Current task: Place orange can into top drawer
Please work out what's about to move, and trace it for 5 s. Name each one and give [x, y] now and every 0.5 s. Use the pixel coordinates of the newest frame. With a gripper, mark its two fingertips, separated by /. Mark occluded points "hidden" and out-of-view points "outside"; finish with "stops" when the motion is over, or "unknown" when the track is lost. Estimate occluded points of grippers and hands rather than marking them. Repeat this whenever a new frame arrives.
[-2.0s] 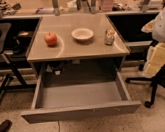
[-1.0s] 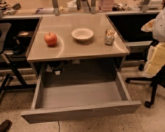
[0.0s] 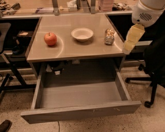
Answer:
robot gripper: [126, 53]/[135, 20] [118, 50]/[132, 20] [114, 48]/[131, 20] [112, 45]/[131, 19] [110, 39]/[131, 17] [109, 36]/[132, 18] [108, 35]/[132, 18] [106, 33]/[131, 19] [104, 32]/[130, 19] [102, 33]/[129, 21] [101, 36]/[127, 25]

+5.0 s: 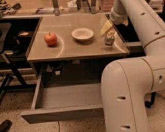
orange can: [110, 37] [110, 37] [110, 37] [110, 37] [110, 37] [110, 37] [110, 37] [109, 39] [110, 39] [111, 38] [113, 37]
robot gripper: [101, 36]/[127, 25] [100, 37]/[126, 27] [98, 38]/[124, 28] [97, 39]/[123, 30] [96, 41]/[121, 33] [96, 42]/[120, 34] [97, 44]/[119, 35] [100, 43]/[114, 35] [102, 42]/[114, 36] [104, 41]/[114, 35] [107, 41]/[117, 34]

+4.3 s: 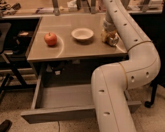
orange can: [110, 38] [113, 37] [115, 36] [116, 36] [114, 35] [112, 36] [109, 38] [106, 41] [102, 46] [100, 50] [99, 52]
robot gripper: [104, 42]/[114, 36] [106, 41]/[116, 35] [109, 40]/[118, 33] [110, 39]/[119, 33] [108, 39]/[117, 32] [106, 40]/[115, 33] [103, 42]/[112, 35] [99, 45]/[108, 38] [95, 51]/[103, 43] [93, 55]/[101, 47] [92, 57]/[100, 49]

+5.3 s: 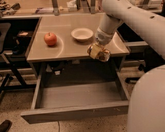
orange can: [99, 53] [99, 59] [99, 65] [98, 70] [95, 74] [92, 79] [89, 84] [88, 87] [87, 88] [86, 89] [86, 88]
robot gripper: [92, 58]/[101, 50] [92, 63]/[100, 55] [92, 69]/[100, 61] [90, 74]/[99, 66] [88, 78]/[96, 71] [85, 83]/[93, 76] [83, 88]/[90, 81] [82, 91]/[89, 84] [81, 92]/[89, 85] [80, 93]/[88, 86] [80, 92]/[87, 85]

